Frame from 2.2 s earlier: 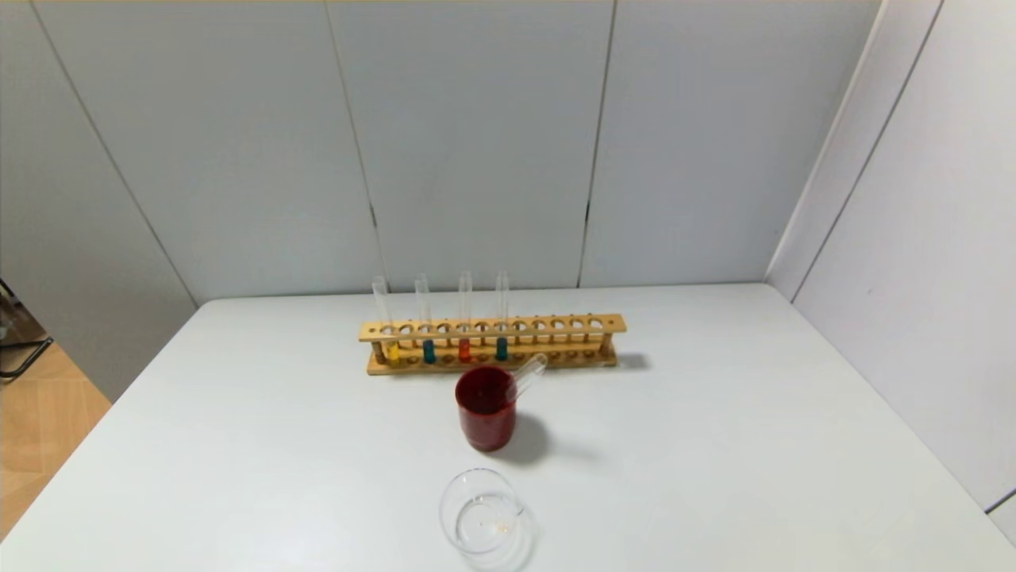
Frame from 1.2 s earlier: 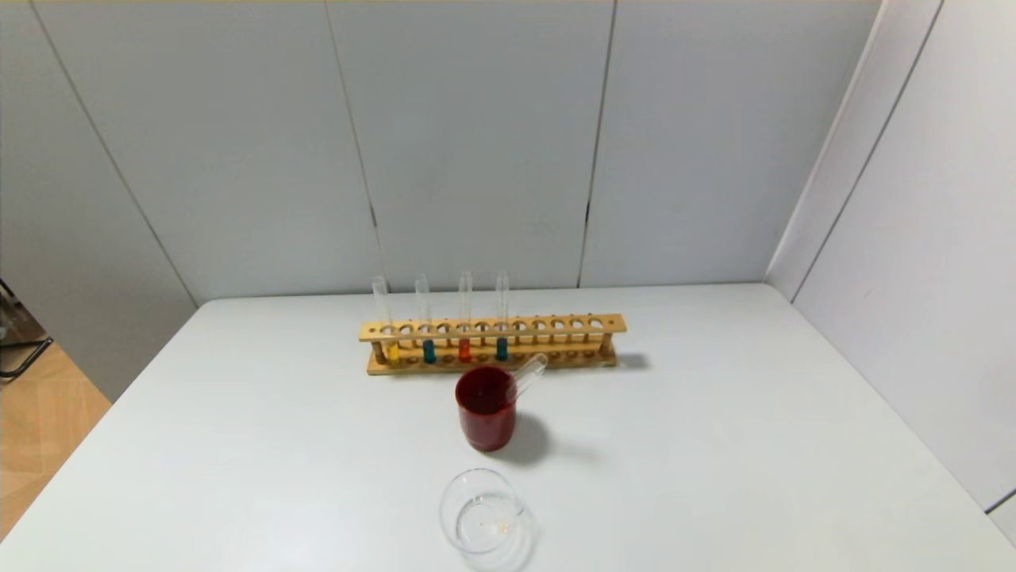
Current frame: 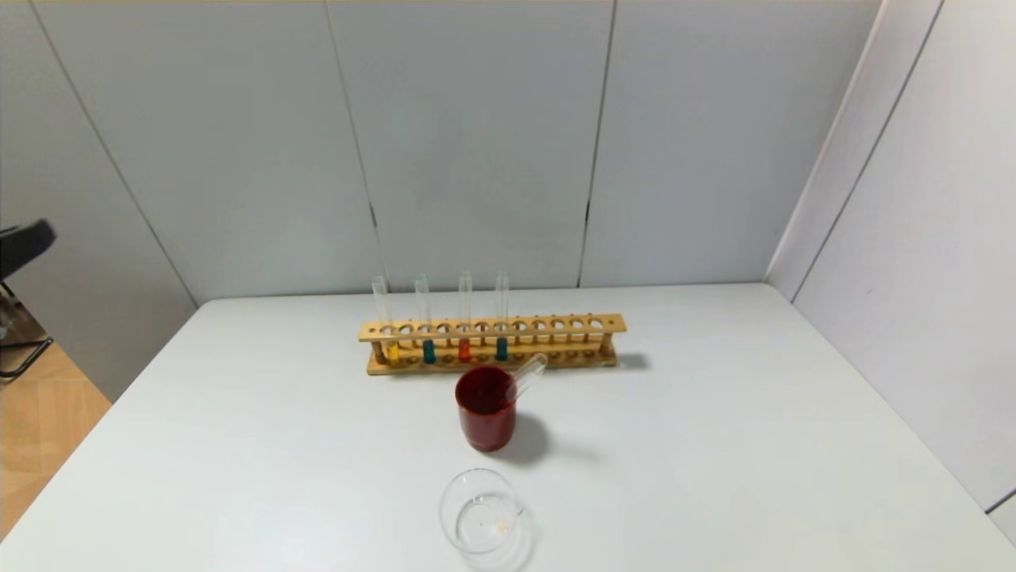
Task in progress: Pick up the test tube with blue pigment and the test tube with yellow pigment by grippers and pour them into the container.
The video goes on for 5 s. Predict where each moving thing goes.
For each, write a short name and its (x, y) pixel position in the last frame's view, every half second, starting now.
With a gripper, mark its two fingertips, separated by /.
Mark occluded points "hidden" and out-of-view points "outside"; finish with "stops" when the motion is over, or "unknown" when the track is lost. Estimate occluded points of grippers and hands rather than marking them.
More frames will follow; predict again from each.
robot's left gripper: outside/(31, 247) (171, 226)/(248, 239) (243, 273)/(311, 287) (289, 304)/(352, 322) (308, 323)/(369, 338) (328, 319)/(386, 334) (342, 300)/(397, 312) (353, 305)/(406, 317) (356, 310)/(408, 321) (362, 308)/(408, 318) (387, 312)/(397, 314)

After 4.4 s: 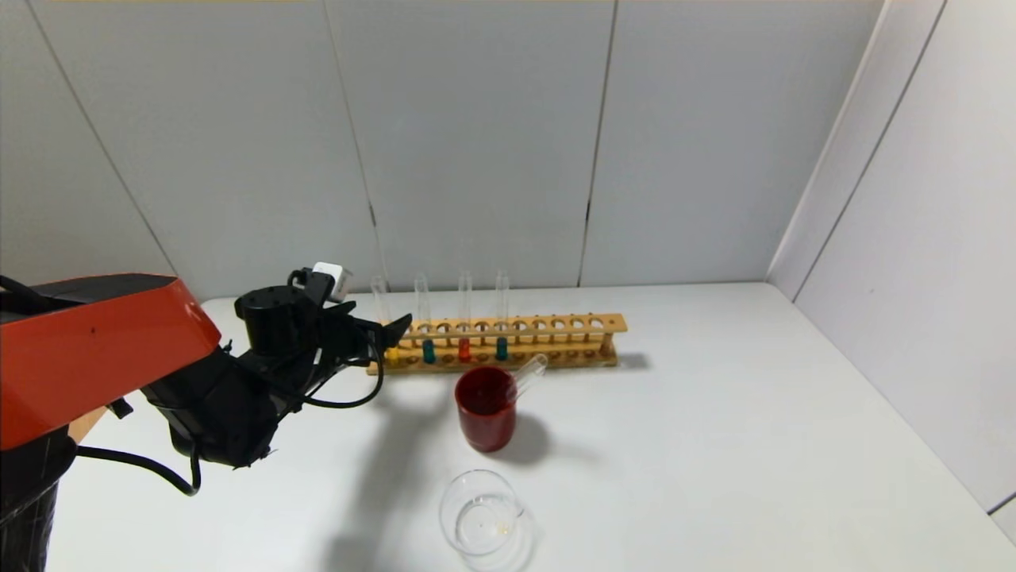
test tube with yellow pigment: (386, 319) (386, 319) (384, 318) (366, 270) (324, 225) (256, 239) (215, 341) (251, 426) (300, 436) hidden hidden
robot's left gripper: (359, 309)/(409, 319) (384, 311)/(400, 314) (384, 307)/(392, 309) (367, 261)/(376, 262) (325, 205)/(335, 207) (253, 211)/(267, 217) (211, 339)/(225, 347) (261, 421)/(273, 432) (311, 425)/(321, 437) (369, 413)/(376, 426) (402, 451)/(408, 465)

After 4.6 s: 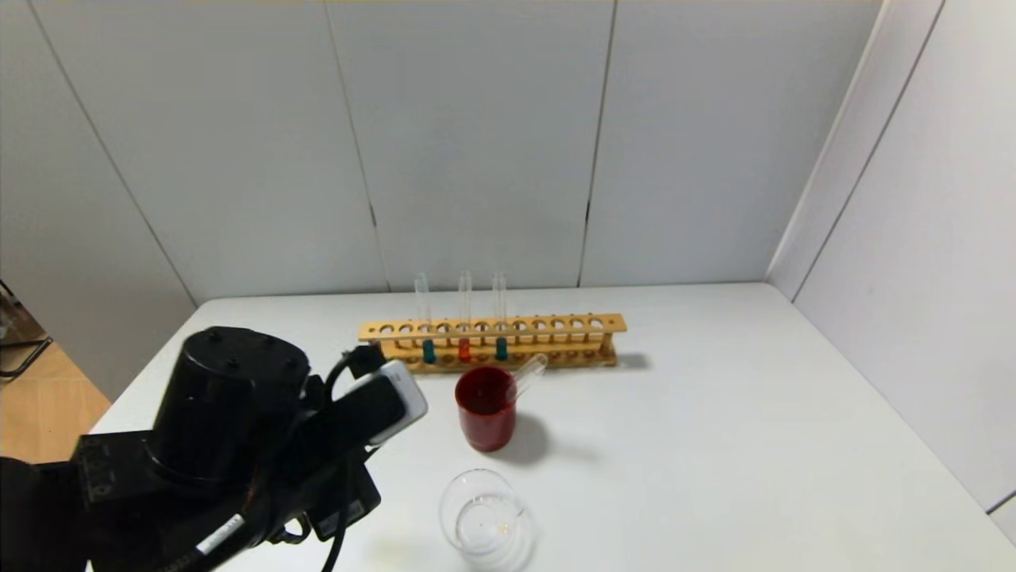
test tube with yellow pigment: hidden hidden (386, 456) (383, 464) (384, 467) (387, 462) (396, 457) (394, 455) (391, 454) (397, 453) (406, 452)
robot's left gripper: (380, 422)/(387, 435) (403, 453)/(408, 468) (404, 458)/(407, 473) (414, 470)/(415, 485) (409, 465)/(409, 480) (405, 452)/(405, 466) (416, 449)/(416, 463) (412, 448)/(410, 461) (404, 449)/(401, 463) (406, 452)/(403, 465) (411, 455)/(407, 468)

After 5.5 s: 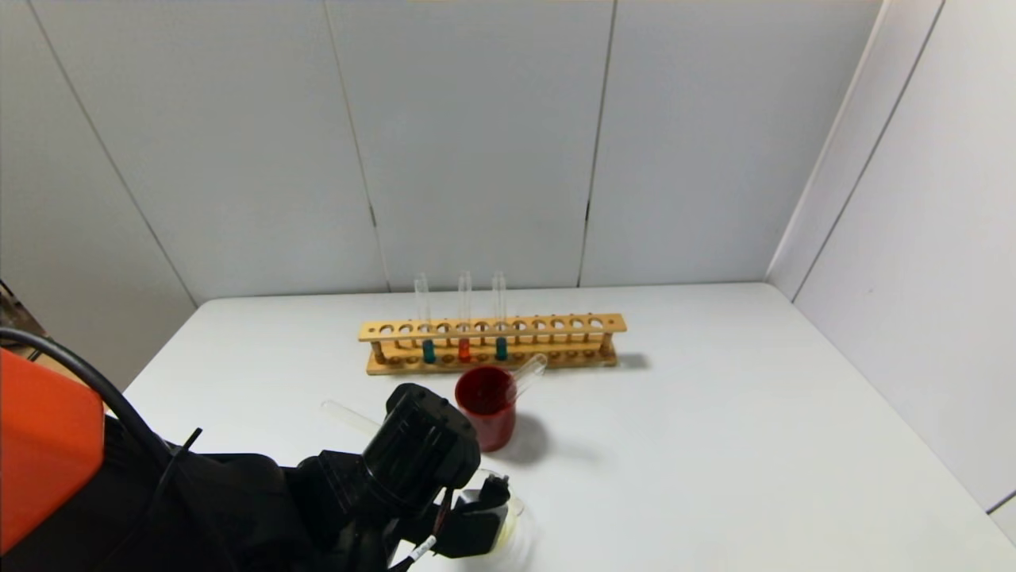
test tube with yellow pigment: (406, 442) (401, 428) (408, 430) (413, 433) (413, 436) (409, 435) (410, 432) (409, 427) (404, 420) (419, 393) (440, 358)
robot's left gripper: (415, 443)/(410, 456) (409, 431)/(403, 443) (424, 431)/(419, 443) (424, 444)/(419, 455) (425, 444)/(418, 456) (421, 442)/(415, 453) (422, 442)/(415, 453) (425, 436)/(417, 447) (424, 429)/(417, 440) (416, 413)/(419, 426) (435, 343)/(448, 348)

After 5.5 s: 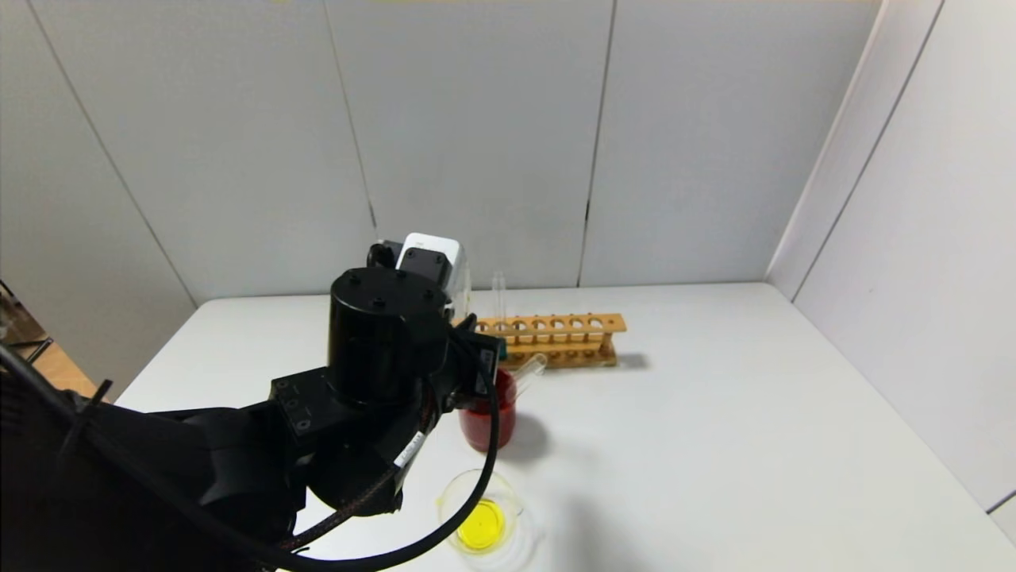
test tube with yellow pigment: (460, 326) (487, 335) (503, 362) (510, 380) stops
robot's left gripper: (457, 318)/(470, 321) (478, 322)/(490, 324) (493, 339)/(504, 342) (485, 348)/(516, 358) (463, 321)/(534, 343) (433, 291)/(508, 312) (352, 280)/(431, 295) (332, 317)/(411, 325) (365, 314)/(436, 322) (379, 307)/(443, 314) (389, 302)/(452, 309)

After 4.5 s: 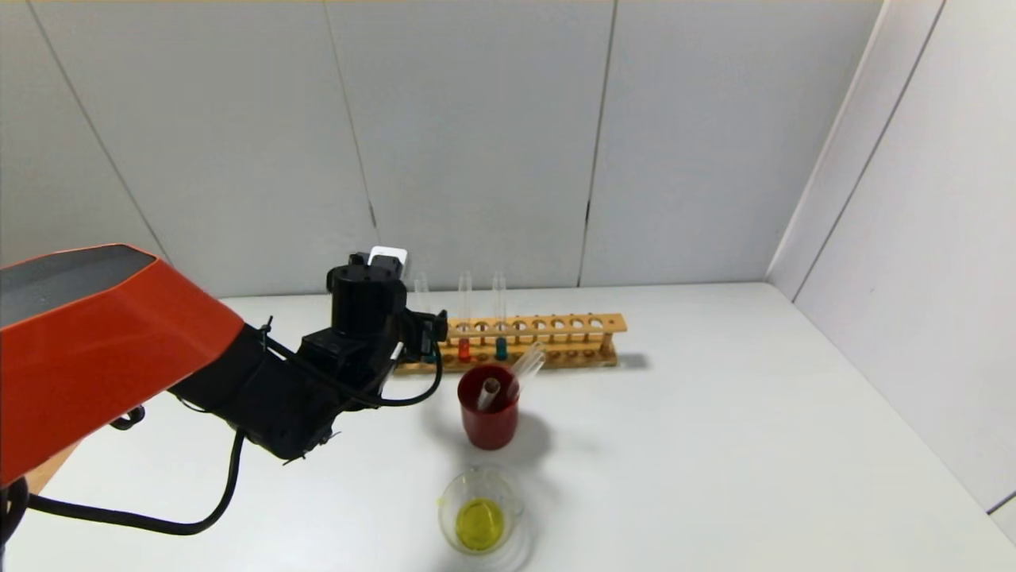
test tube with blue pigment: (426, 319) (426, 319) (426, 319) (426, 319) (426, 319) (428, 319) (420, 287) (389, 252) (348, 284) (340, 384) (351, 446)
robot's left gripper: (378, 307)/(443, 315) (388, 301)/(451, 308) (386, 307)/(448, 314) (391, 309)/(451, 316) (413, 314)/(435, 317) (423, 318)/(432, 319) (417, 294)/(427, 296) (391, 245)/(402, 246) (341, 270)/(353, 273) (333, 382)/(345, 390) (343, 439)/(351, 452)

